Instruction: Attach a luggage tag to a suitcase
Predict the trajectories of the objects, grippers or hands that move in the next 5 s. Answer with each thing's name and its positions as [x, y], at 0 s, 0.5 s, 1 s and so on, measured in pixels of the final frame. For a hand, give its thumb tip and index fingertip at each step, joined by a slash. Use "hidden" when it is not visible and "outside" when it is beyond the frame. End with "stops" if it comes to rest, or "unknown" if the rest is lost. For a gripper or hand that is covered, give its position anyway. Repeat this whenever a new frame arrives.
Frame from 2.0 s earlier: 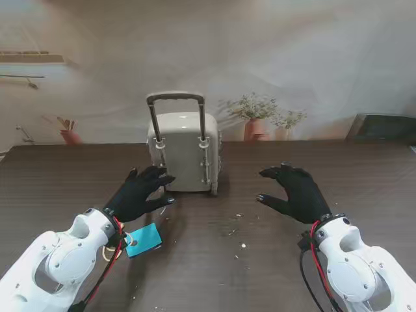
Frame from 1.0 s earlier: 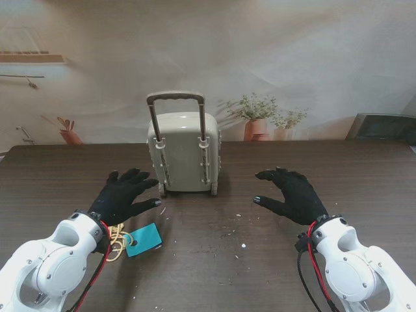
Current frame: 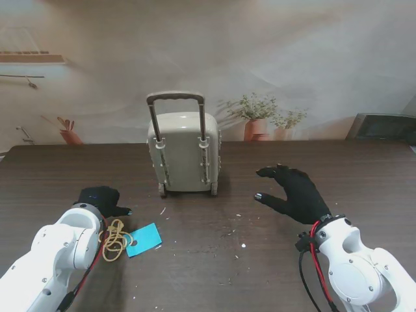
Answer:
blue luggage tag: [143, 240] [143, 240] [143, 240] [143, 240] [143, 240] [143, 239] [146, 239] [155, 238] [176, 242] [184, 243] [185, 243]
beige cord loop: [115, 240] [115, 240] [115, 240] [116, 235] [118, 226] [125, 216] [135, 204] [151, 189] [162, 192] [166, 193] [167, 193]
left hand: [131, 212]/[118, 197] [130, 228]/[117, 214] [125, 228]/[120, 220] [126, 215]/[121, 207] [127, 200]/[124, 190] [137, 184]/[132, 176] [148, 170]/[141, 160] [162, 154]/[153, 143] [168, 151]/[158, 139] [171, 150]/[161, 137] [173, 150]/[162, 136]
right hand: [254, 196]/[256, 172] [254, 196]/[255, 172] [255, 194]/[257, 170] [254, 194]/[255, 171] [252, 194]/[254, 171] [245, 194]/[246, 173] [232, 199]/[232, 178] [211, 212]/[209, 190] [197, 221]/[193, 199] [188, 230]/[183, 211] [182, 240]/[177, 226]

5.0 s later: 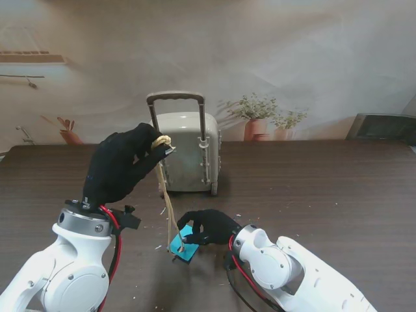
blue luggage tag: [185, 243] [185, 244] [188, 247] [198, 246] [209, 234] [224, 209] [219, 209] [222, 202] [220, 193] [218, 186] [217, 188]
beige cord loop: [167, 193] [167, 193] [166, 193] [167, 193] [169, 184] [174, 164] [183, 137] [190, 124] [189, 111] [186, 112] [184, 123]
left hand: [173, 150]/[162, 136] [174, 149]/[163, 136] [170, 146]/[160, 133] [163, 141]/[155, 128] [158, 134]/[148, 122] [157, 109]/[146, 96] [178, 67]/[169, 53] [188, 54]/[180, 41] [186, 40]/[179, 27] [184, 45]/[178, 33] [184, 59]/[176, 46]
right hand: [182, 240]/[177, 226] [179, 249]/[177, 237] [178, 249]/[179, 239] [183, 234]/[185, 226] [194, 204]/[197, 196] [203, 177]/[209, 169] [206, 169]/[211, 160] [208, 159]/[213, 150] [202, 143]/[209, 134] [197, 135]/[204, 126] [197, 137]/[204, 128]

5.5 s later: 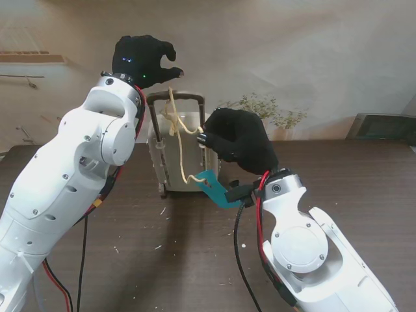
blue luggage tag: [217, 190] [218, 189] [216, 188] [213, 188] [215, 189] [214, 191] [205, 195] [207, 193] [207, 190] [206, 188] [196, 184]
left hand: [183, 73]/[174, 59] [180, 87]/[170, 75] [170, 128]/[159, 120] [177, 155]/[171, 143] [193, 176]/[188, 149] [194, 181]/[188, 147] [193, 168]/[181, 134] [188, 157]/[173, 124] [185, 148]/[165, 116] [188, 141]/[166, 111] [187, 135]/[166, 109]
right hand: [198, 138]/[203, 129] [196, 138]/[203, 129] [195, 137]/[202, 128] [191, 135]/[197, 126] [188, 137]/[194, 128] [186, 139]/[192, 130] [187, 141]/[192, 132] [190, 141]/[195, 132] [192, 141]/[197, 132] [194, 142]/[200, 133] [196, 143]/[202, 134]

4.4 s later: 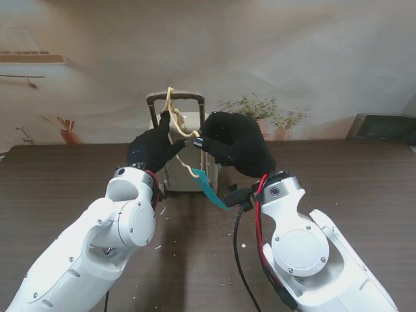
blue luggage tag: [209, 189] [195, 183] [200, 187] [199, 188] [201, 192] [201, 192] [200, 193] [201, 194] [201, 196] [200, 198] [200, 201]
left hand: [188, 142]/[166, 111] [187, 136]/[166, 109] [188, 131]/[167, 108] [190, 126]/[169, 104] [192, 129]/[172, 106] [188, 129]/[172, 105] [188, 130]/[172, 107] [192, 130]/[174, 108] [196, 134]/[176, 108] [195, 141]/[175, 107] [193, 144]/[173, 111]

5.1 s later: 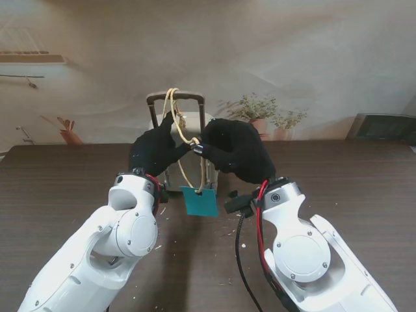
blue luggage tag: [200, 201] [196, 204] [198, 193] [198, 194] [200, 203] [198, 199] [188, 196] [188, 197] [194, 189] [194, 185] [195, 189]
left hand: [193, 145]/[173, 111] [193, 155]/[175, 125] [191, 143]/[176, 116] [196, 144]/[184, 117] [197, 143]/[188, 115] [195, 140]/[182, 113] [183, 138]/[167, 115] [183, 138]/[167, 113] [190, 132]/[170, 104] [193, 125]/[169, 100] [192, 119]/[170, 100]

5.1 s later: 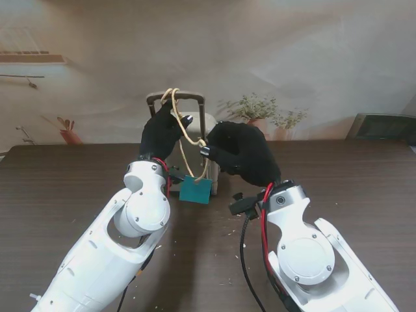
blue luggage tag: [196, 190] [197, 190] [198, 189] [199, 191] [198, 194] [197, 195] [195, 195] [195, 192] [190, 186] [181, 179] [182, 173]
beige cord loop: [185, 132] [186, 132] [186, 132] [186, 132] [185, 134] [184, 135] [184, 135] [184, 134] [181, 132] [177, 131] [177, 129]
left hand: [192, 118]/[171, 100] [194, 116]/[176, 102] [196, 114]/[182, 104] [196, 113]/[183, 106] [193, 115]/[181, 110] [189, 117]/[178, 114] [187, 120]/[176, 118] [183, 125]/[172, 123] [177, 129]/[167, 127] [173, 129]/[162, 127] [171, 128]/[159, 126]
right hand: [201, 151]/[207, 141] [200, 152]/[206, 142] [200, 152]/[206, 143] [199, 153]/[205, 143] [198, 154]/[204, 144] [198, 153]/[204, 143] [198, 147]/[205, 138] [199, 141]/[205, 132] [196, 140]/[200, 131] [193, 147]/[193, 136] [197, 150]/[196, 136]

